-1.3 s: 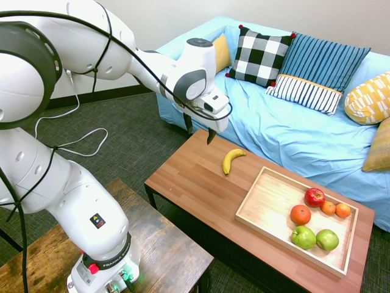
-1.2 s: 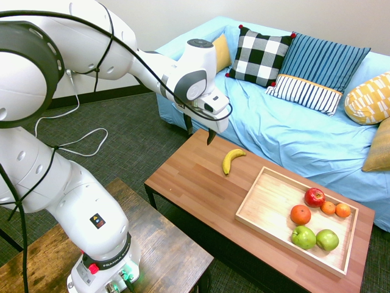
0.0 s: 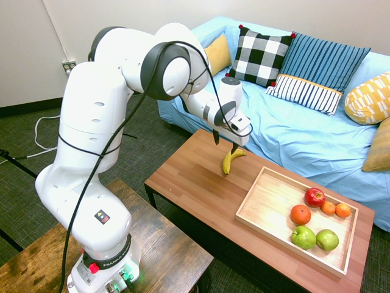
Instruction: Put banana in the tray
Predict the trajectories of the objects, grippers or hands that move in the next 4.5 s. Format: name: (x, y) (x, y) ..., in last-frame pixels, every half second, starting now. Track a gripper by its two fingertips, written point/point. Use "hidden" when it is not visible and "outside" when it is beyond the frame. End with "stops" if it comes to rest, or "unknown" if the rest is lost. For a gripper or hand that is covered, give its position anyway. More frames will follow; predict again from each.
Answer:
yellow banana: (230, 160) (230, 160) (230, 160) (231, 157) (233, 153) (238, 153) (261, 170) (264, 182) (264, 193) (264, 203)
robot gripper: (217, 145)/(232, 154) (220, 151)/(233, 161) (222, 155)/(235, 165) (225, 154)/(235, 162) (228, 151)/(235, 156) (236, 152)/(240, 155) (259, 168)/(264, 172) (263, 180)/(268, 184) (263, 191)/(268, 195) (264, 201)/(269, 204)

